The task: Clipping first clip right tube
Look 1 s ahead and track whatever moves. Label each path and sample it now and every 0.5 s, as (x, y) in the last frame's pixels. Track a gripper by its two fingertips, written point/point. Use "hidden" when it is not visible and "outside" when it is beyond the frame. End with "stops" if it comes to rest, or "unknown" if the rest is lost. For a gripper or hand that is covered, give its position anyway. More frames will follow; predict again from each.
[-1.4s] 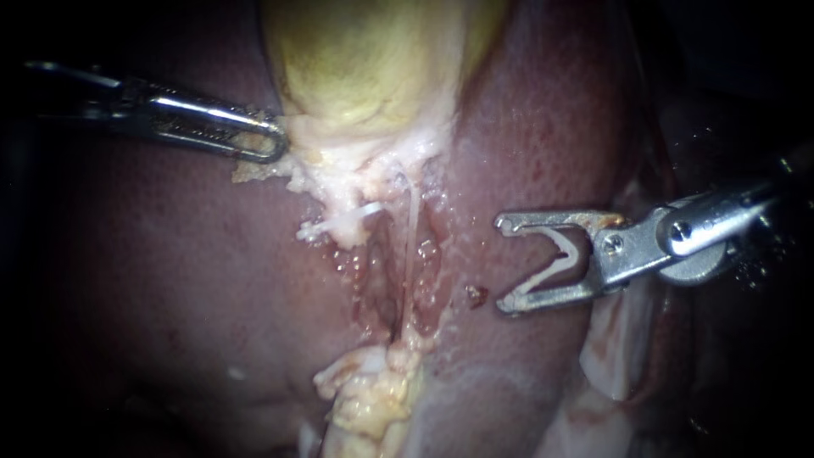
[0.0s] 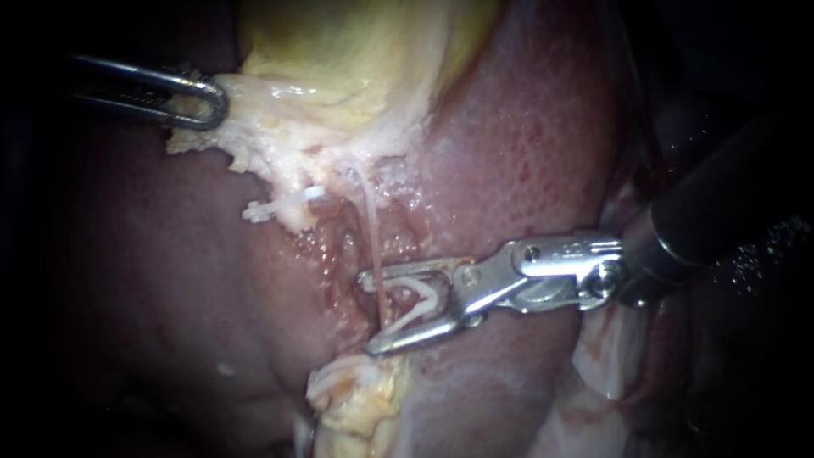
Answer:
white surgical clip: (408, 304) (405, 359) (398, 364)
thin pale tissue tube: (375, 254) (379, 265) (382, 269)
right gripper: (360, 279)/(369, 349) (353, 335)/(364, 407) (345, 359)/(351, 387)

